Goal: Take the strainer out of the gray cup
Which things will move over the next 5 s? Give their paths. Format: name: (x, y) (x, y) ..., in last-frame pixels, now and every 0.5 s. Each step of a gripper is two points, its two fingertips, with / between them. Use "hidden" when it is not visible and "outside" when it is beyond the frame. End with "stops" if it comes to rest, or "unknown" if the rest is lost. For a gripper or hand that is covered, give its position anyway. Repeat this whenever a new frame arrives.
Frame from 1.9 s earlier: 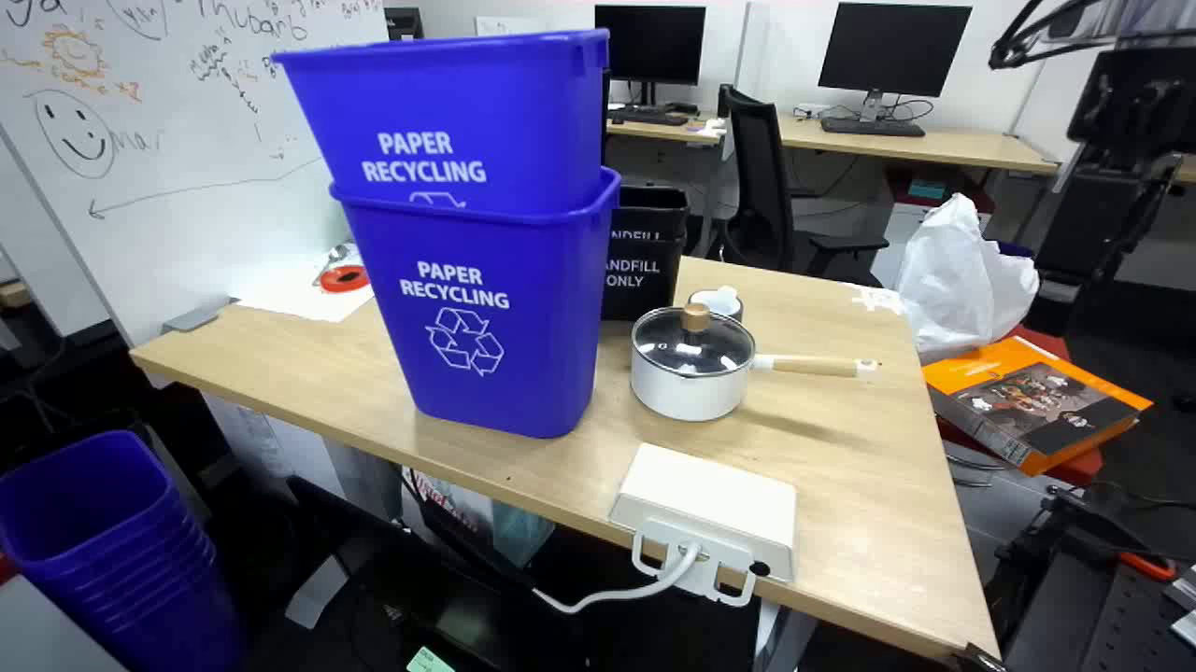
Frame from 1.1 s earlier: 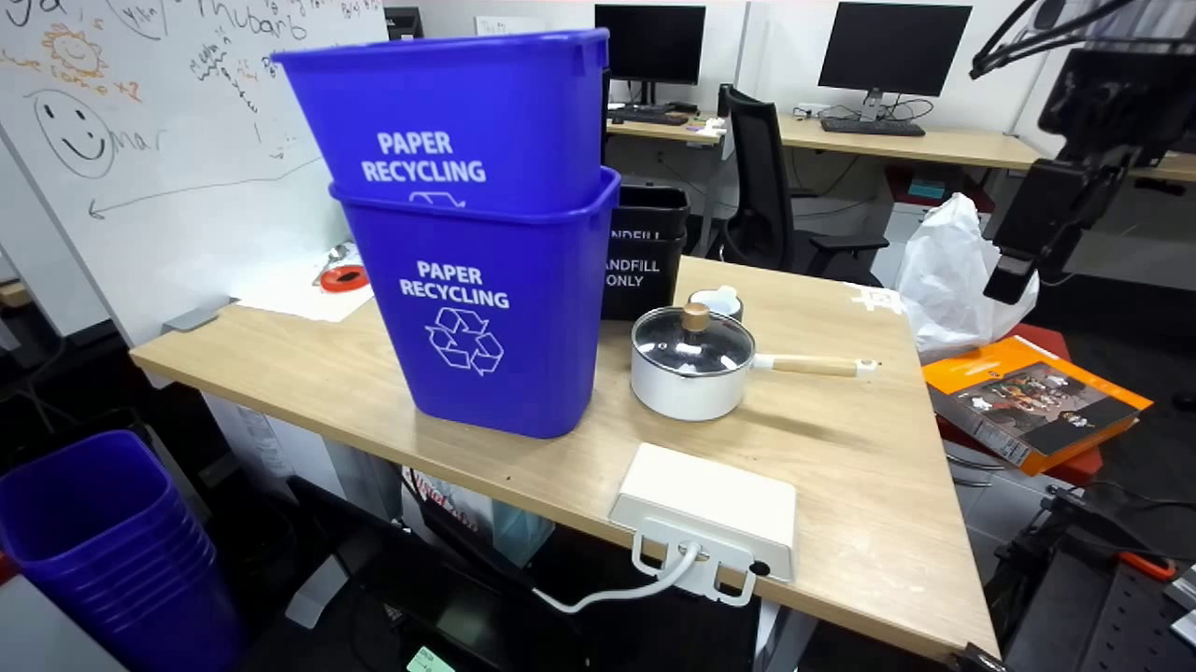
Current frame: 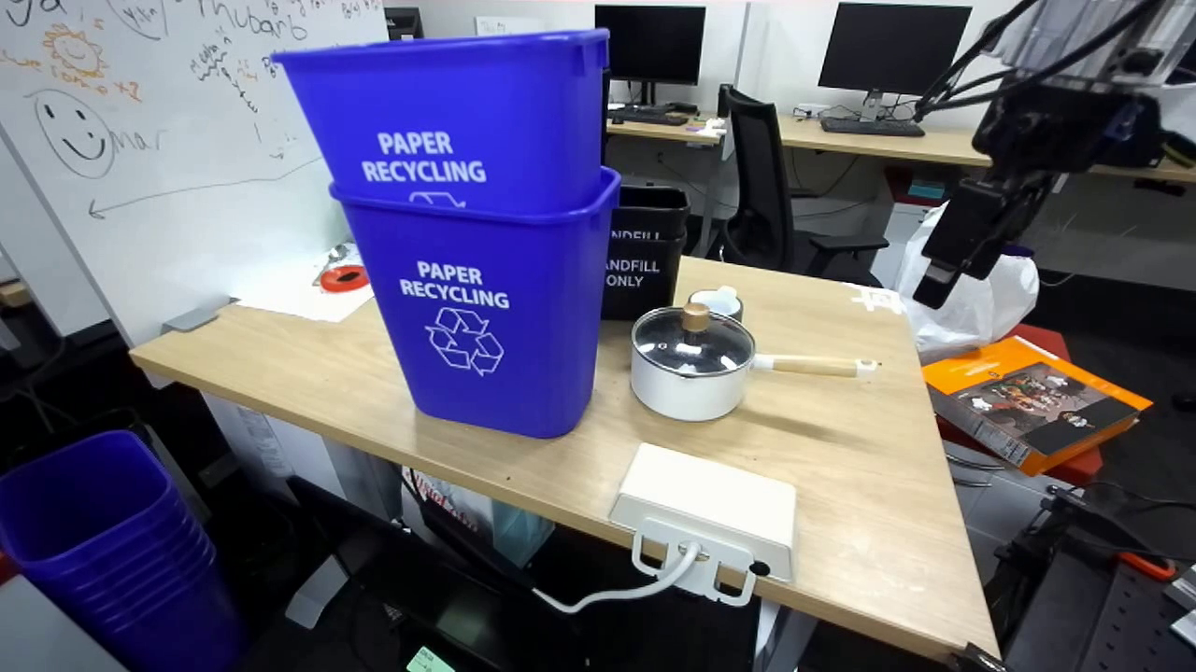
gripper: (967, 272)/(927, 300) (880, 272)/(840, 300) (845, 257)/(810, 289) (845, 258)/(810, 290) (835, 266)/(799, 295) (814, 276)/(780, 303) (811, 275)/(777, 302) (811, 275)/(777, 302) (795, 275)/(762, 303) (765, 276)/(734, 303) (749, 273)/(720, 303)

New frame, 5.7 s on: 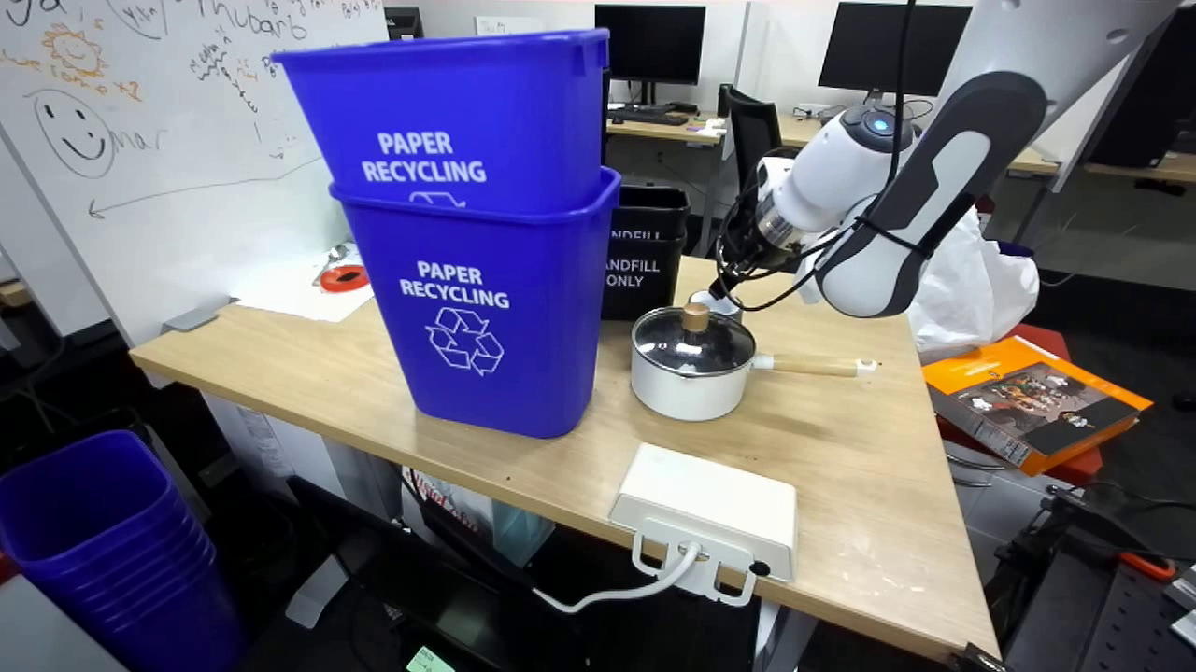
white strainer: (716, 306) (716, 306) (712, 306) (707, 302) (703, 295) (700, 282) (713, 245) (743, 233) (766, 308) (774, 342) (771, 348)
gripper: (745, 262)/(716, 294) (741, 271)/(722, 287) (728, 281)/(722, 286) (716, 279)/(715, 279) (709, 266)/(709, 266) (700, 247)/(700, 247) (709, 205)/(709, 206) (757, 175)/(757, 176) (824, 185)/(824, 185) (873, 243)/(873, 244) (879, 242)/(867, 253)

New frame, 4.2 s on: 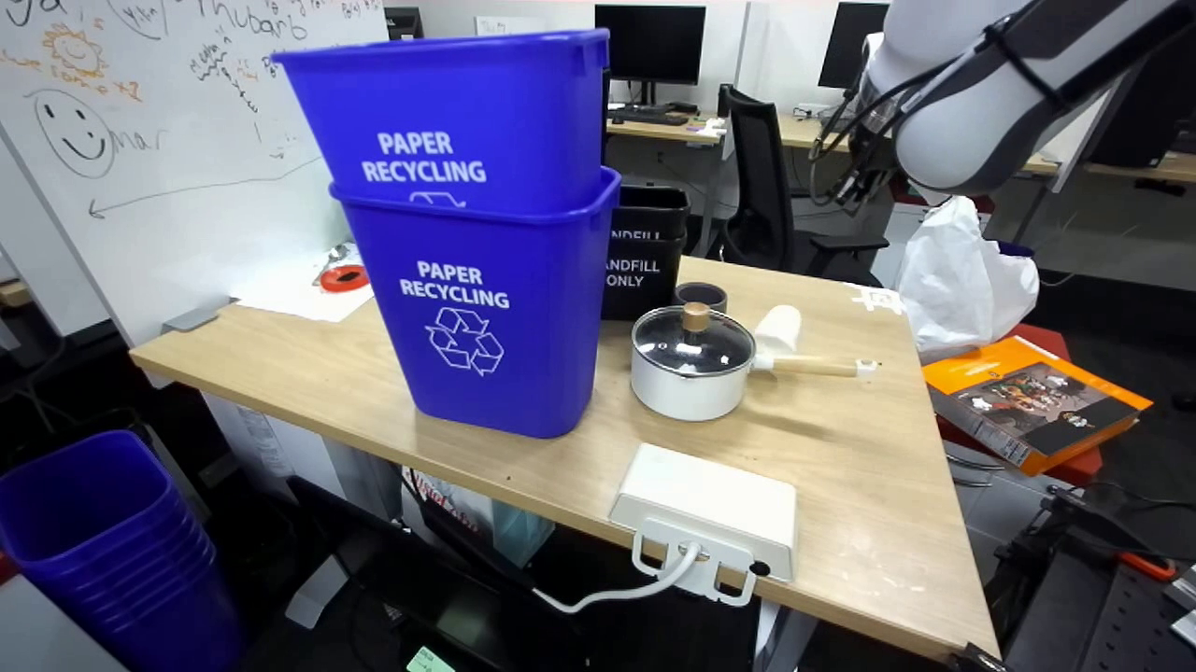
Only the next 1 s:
gripper: (853, 207)/(852, 207) (877, 244)/(869, 252) (879, 242)/(867, 253)

